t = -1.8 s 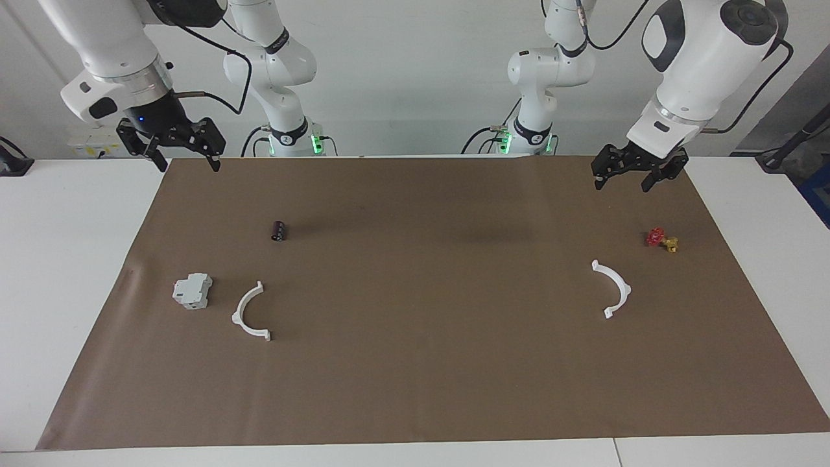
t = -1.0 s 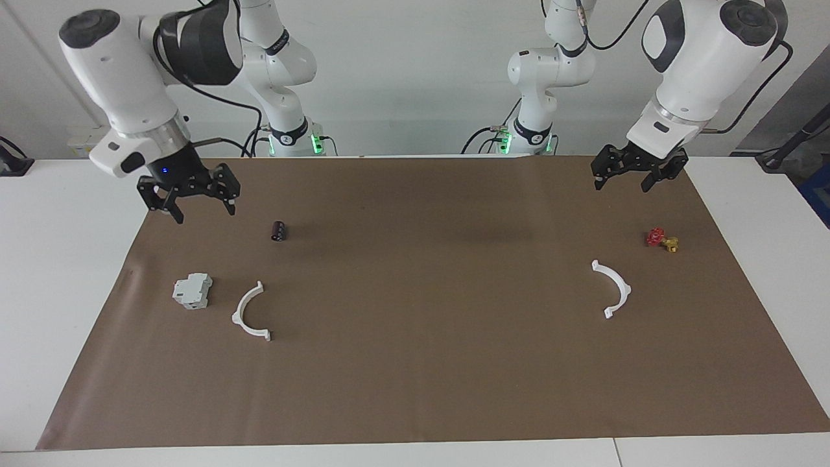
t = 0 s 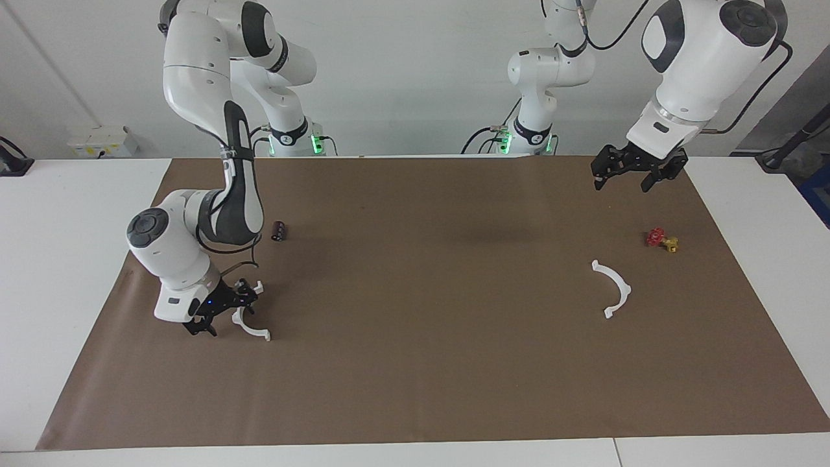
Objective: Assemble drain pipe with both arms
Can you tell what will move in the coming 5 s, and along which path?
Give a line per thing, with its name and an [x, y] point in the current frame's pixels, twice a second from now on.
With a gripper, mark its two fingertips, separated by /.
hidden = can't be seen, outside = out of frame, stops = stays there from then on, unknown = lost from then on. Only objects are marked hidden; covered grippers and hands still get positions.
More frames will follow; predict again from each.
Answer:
white half-ring pipe clamp: [249, 313] [249, 313] [250, 309] [321, 299] [373, 289] [408, 282] stops
robot's left gripper: [603, 185]/[646, 186] [603, 185]/[646, 186] [603, 185]/[646, 186] [603, 185]/[646, 186] [603, 185]/[646, 186] [603, 185]/[646, 186] [602, 185]/[646, 186] [602, 186]/[646, 186] [602, 186]/[646, 186] [601, 190]/[644, 191] [613, 211]/[654, 210]
robot's right gripper: [214, 332]/[249, 312] [230, 329]/[243, 322] [237, 322]/[244, 317] [315, 304]/[323, 301] [381, 289]/[389, 288] [393, 285]/[400, 284] [397, 286]/[404, 283] [400, 285]/[407, 283] [400, 287]/[408, 285] [387, 277]/[421, 268] [287, 248]/[331, 248]

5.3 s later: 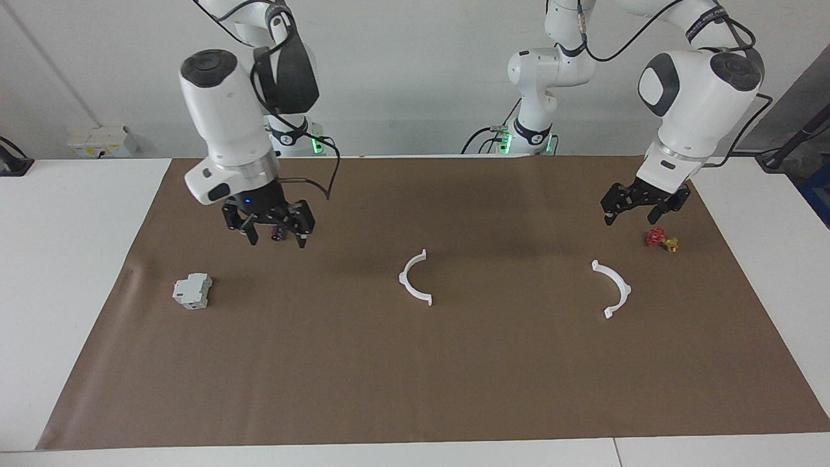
white half-ring pipe clamp: [615, 288] [615, 288] [615, 288] [615, 288] [615, 288] [615, 288] [613, 289] [600, 289] [577, 293] [532, 287] [490, 275]
robot's left gripper: [616, 233]/[655, 230] [620, 256]/[654, 251] [614, 278]/[643, 268] [607, 281]/[635, 270] [607, 281]/[634, 270] [608, 282]/[633, 271] [614, 281]/[621, 278] [616, 280]/[618, 279] [581, 285]/[583, 284] [534, 280]/[536, 279] [493, 266]/[495, 265]
robot's right gripper: [226, 228]/[271, 234] [163, 175]/[211, 182] [173, 173]/[221, 178] [171, 160]/[219, 163] stops

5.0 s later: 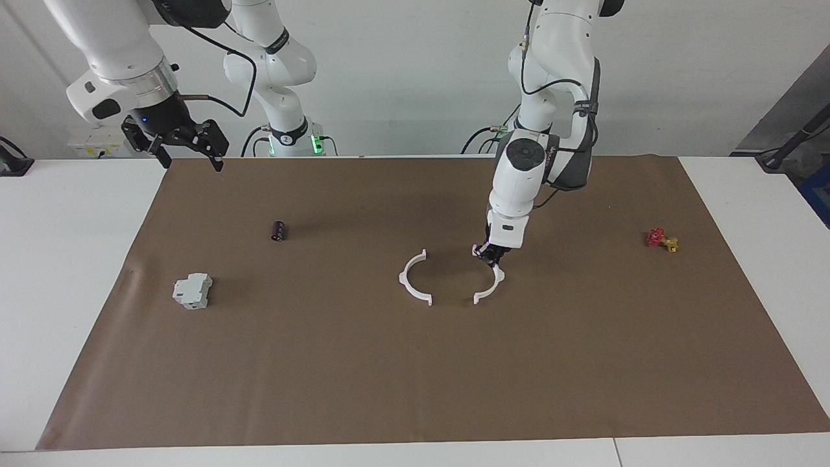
white half-ring pipe clamp: [490, 275] [484, 275] [470, 274] [456, 278] [450, 280] [447, 278] stops
robot's left gripper: [493, 266]/[495, 265] [483, 265]/[485, 264] [467, 265]/[468, 263] [457, 270]/[459, 268] [452, 272]/[453, 270] [448, 270]/[450, 268] [447, 268]/[449, 267] [445, 267]/[447, 265] [445, 267]/[447, 265] [443, 268]/[449, 264] [435, 272]/[458, 254]

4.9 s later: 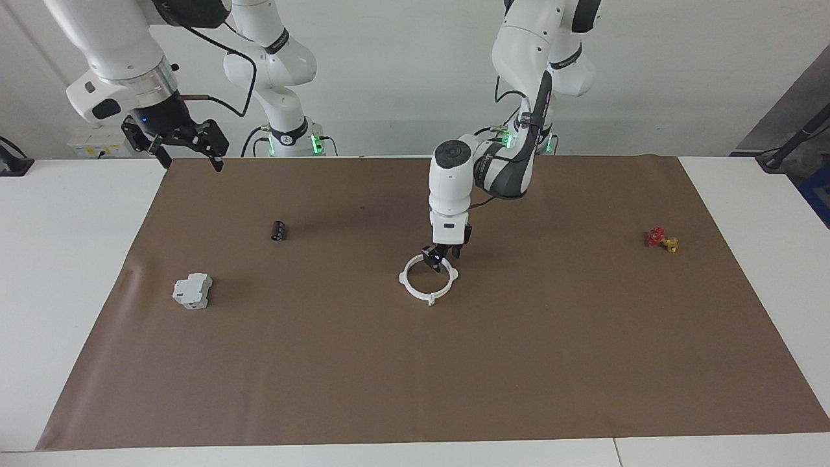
robot's left gripper: [436, 272]/[456, 257] [435, 273]/[459, 254] [441, 271]/[466, 251] [481, 259]/[510, 239] [543, 241]/[578, 225] [616, 206]/[657, 197] [621, 169]/[664, 164] [629, 142]/[674, 139] [625, 153]/[669, 151] [615, 157]/[660, 158] [619, 157]/[664, 157]

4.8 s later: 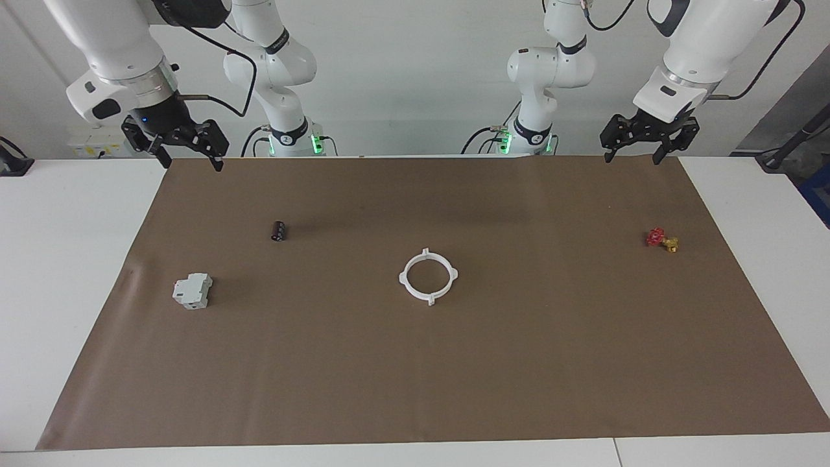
robot's left gripper: [614, 157]/[659, 158] [618, 157]/[663, 158] [633, 164]/[677, 163] [624, 177]/[669, 178] [624, 182]/[669, 183] [624, 182]/[669, 183] [620, 182]/[666, 183] [614, 182]/[659, 183] stops

